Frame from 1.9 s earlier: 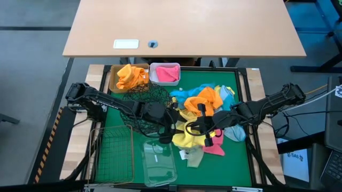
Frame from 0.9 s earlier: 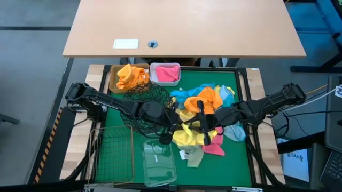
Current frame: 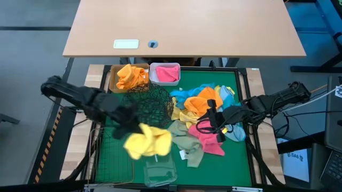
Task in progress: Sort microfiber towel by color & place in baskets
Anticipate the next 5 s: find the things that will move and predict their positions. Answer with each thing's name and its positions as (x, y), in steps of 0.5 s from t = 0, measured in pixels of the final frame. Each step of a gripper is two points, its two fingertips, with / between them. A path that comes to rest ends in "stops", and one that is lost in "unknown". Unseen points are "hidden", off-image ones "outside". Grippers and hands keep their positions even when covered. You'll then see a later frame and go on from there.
yellow towel: (148, 141) (137, 145) (125, 149) (114, 153) (115, 156) (115, 159) stops
robot's left gripper: (145, 132)/(145, 133) (117, 147)/(117, 147) (114, 148)/(114, 149) (113, 146)/(115, 149) (110, 148)/(112, 151) (104, 152)/(107, 156) (129, 147)/(131, 151) (145, 130)/(147, 133) (146, 127)/(148, 131) stops
robot's right gripper: (199, 129)/(198, 121) (202, 130)/(200, 122) (202, 130)/(200, 122) (202, 130)/(201, 122) (204, 124)/(203, 116) (204, 124)/(203, 116) (203, 134)/(201, 126) (202, 150)/(199, 143) (198, 147)/(195, 141) (196, 150)/(193, 143) (192, 145)/(192, 142)

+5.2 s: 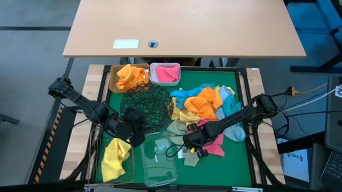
pale green towel: (185, 142) (183, 143) (181, 153) (172, 153) (166, 156) (157, 155) (158, 149) (161, 155) (160, 157) stops
robot's right gripper: (192, 144)/(192, 144) (191, 144)/(191, 144) (183, 142)/(183, 142) (177, 144)/(177, 144) (166, 153)/(166, 153) (156, 153)/(156, 153) (169, 137)/(169, 137) (167, 149)/(167, 149) (160, 152)/(159, 150) (166, 149)/(162, 141) (191, 130)/(188, 120)

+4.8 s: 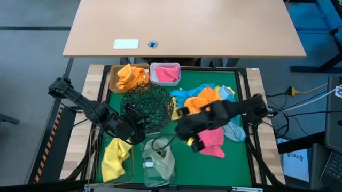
orange towel: (199, 106) (199, 106) (199, 107) (199, 107) (196, 107) (193, 108) (189, 108) (187, 108) (188, 103) (188, 101) (188, 99)
robot's left gripper: (149, 118)/(151, 122) (149, 118)/(151, 122) (149, 117)/(151, 122) (149, 117)/(151, 122) (149, 116)/(151, 121) (157, 112)/(159, 117) (167, 107)/(168, 113) (174, 99)/(177, 108) (184, 99)/(186, 108) (185, 95)/(188, 104) (186, 97)/(187, 100)
robot's right gripper: (182, 138)/(178, 129) (203, 121)/(201, 112) (206, 102)/(208, 94) (202, 101)/(204, 95) (201, 106)/(201, 103) (197, 101)/(197, 101) (191, 97)/(191, 97) (188, 98)/(188, 98) (184, 100)/(184, 100) stops

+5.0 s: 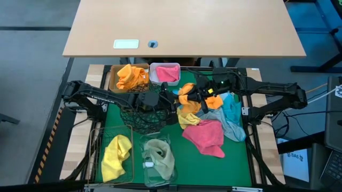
orange towel: (188, 99) (189, 100) (186, 98) (164, 81) (136, 71) (134, 75) stops
robot's left gripper: (186, 97)/(187, 100) (186, 98)/(187, 99) (184, 97)/(184, 98) (159, 76)/(159, 77) (133, 66)/(133, 66) (129, 75)/(129, 76) (127, 77)/(128, 78) (128, 78)/(132, 80) (128, 74)/(132, 76) (126, 72)/(130, 74) (140, 77)/(142, 79)
robot's right gripper: (182, 101)/(182, 100) (182, 103)/(181, 100) (189, 92)/(189, 85) (195, 93)/(196, 85) (196, 94)/(197, 87) (196, 94)/(197, 87) (196, 94)/(197, 87) (196, 94)/(197, 87) (197, 95)/(198, 88) (199, 96)/(200, 89) (201, 101)/(203, 94)

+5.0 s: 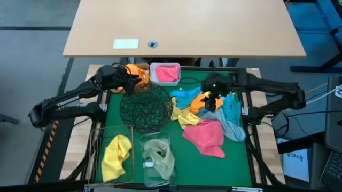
orange towel: (207, 100) (206, 101) (206, 102) (203, 103) (194, 102) (186, 106) (180, 106) (178, 105) (177, 104) (176, 102) (175, 100)
robot's left gripper: (140, 77)/(142, 79) (143, 82)/(145, 86) (144, 84)/(146, 88) (146, 89)/(147, 93) (147, 98)/(148, 102) (157, 104)/(157, 109) (165, 108)/(164, 113) (169, 106)/(169, 112) (168, 103)/(169, 109) stops
robot's right gripper: (201, 101)/(203, 94) (209, 97)/(213, 91) (214, 101)/(219, 96) (209, 104)/(209, 104) (193, 107)/(193, 107) (184, 107)/(184, 107) (181, 103)/(181, 103) (180, 100)/(180, 100) (180, 97)/(180, 97) (178, 95)/(178, 95) (178, 93)/(178, 93)

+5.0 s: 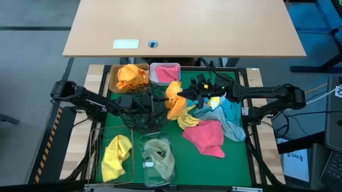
orange towel: (175, 100) (180, 97) (181, 95) (181, 90) (168, 73) (150, 65) (137, 67) (136, 71) (134, 75) stops
robot's left gripper: (169, 100)/(170, 109) (181, 96)/(183, 105) (182, 95)/(184, 100) (182, 95)/(182, 95) (169, 74)/(170, 75) (148, 60)/(149, 60) (134, 68)/(135, 69) (122, 77)/(123, 77) (122, 77)/(122, 78) (123, 73)/(126, 74) (126, 73)/(129, 75)
robot's right gripper: (178, 93)/(178, 93) (178, 94)/(178, 94) (178, 95)/(178, 95) (179, 97)/(178, 94) (194, 87)/(190, 81) (192, 91)/(189, 87) (190, 94)/(188, 90) stops

